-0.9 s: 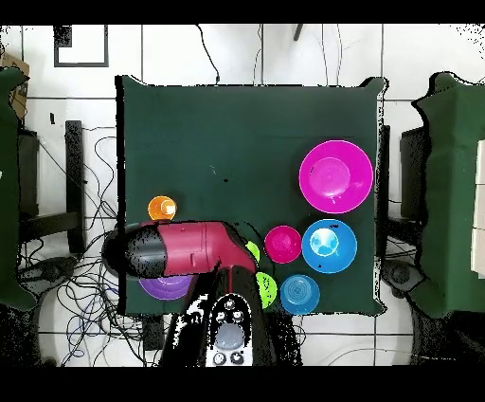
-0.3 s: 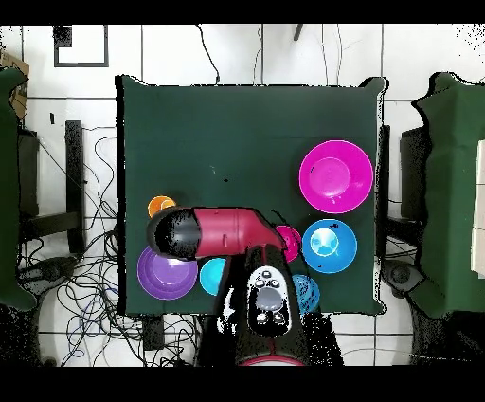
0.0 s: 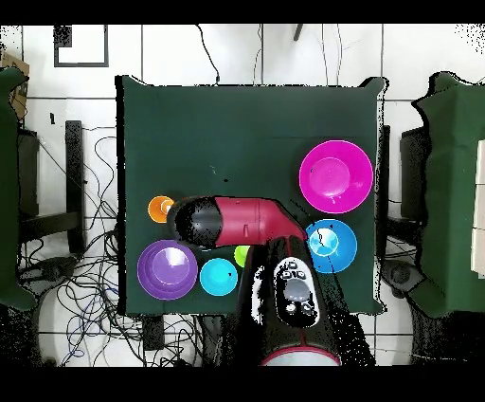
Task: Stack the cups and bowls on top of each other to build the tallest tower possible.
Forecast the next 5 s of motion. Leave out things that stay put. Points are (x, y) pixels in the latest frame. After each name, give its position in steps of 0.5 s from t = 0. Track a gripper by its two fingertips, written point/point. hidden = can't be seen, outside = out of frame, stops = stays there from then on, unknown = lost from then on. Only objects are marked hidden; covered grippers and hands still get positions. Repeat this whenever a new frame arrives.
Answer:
gripper: (209, 212)/(225, 210) (209, 200)/(225, 198) (208, 184)/(225, 182) (224, 160)/(240, 157) (239, 160)/(254, 156) (252, 163)/(266, 156) (259, 151)/(274, 143) (266, 135)/(282, 128) (272, 128)/(288, 121) (294, 138)/(308, 131) (284, 146)/(298, 138)

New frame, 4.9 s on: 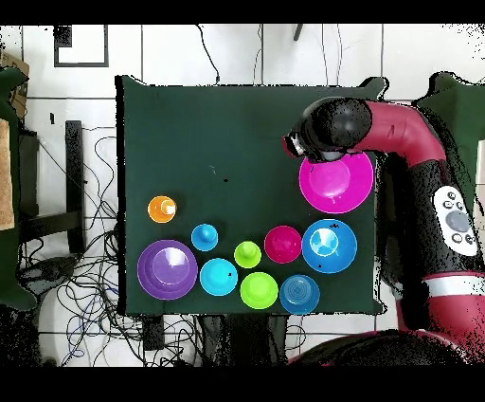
gripper: (288, 145)/(302, 138) (262, 149)/(274, 141) (264, 156)/(276, 147) (288, 153)/(302, 145) (285, 150)/(298, 141) (275, 151)/(287, 142) (275, 162)/(287, 154) (294, 168)/(307, 159) (291, 189)/(305, 182) (283, 220)/(297, 216) (286, 226)/(301, 223)

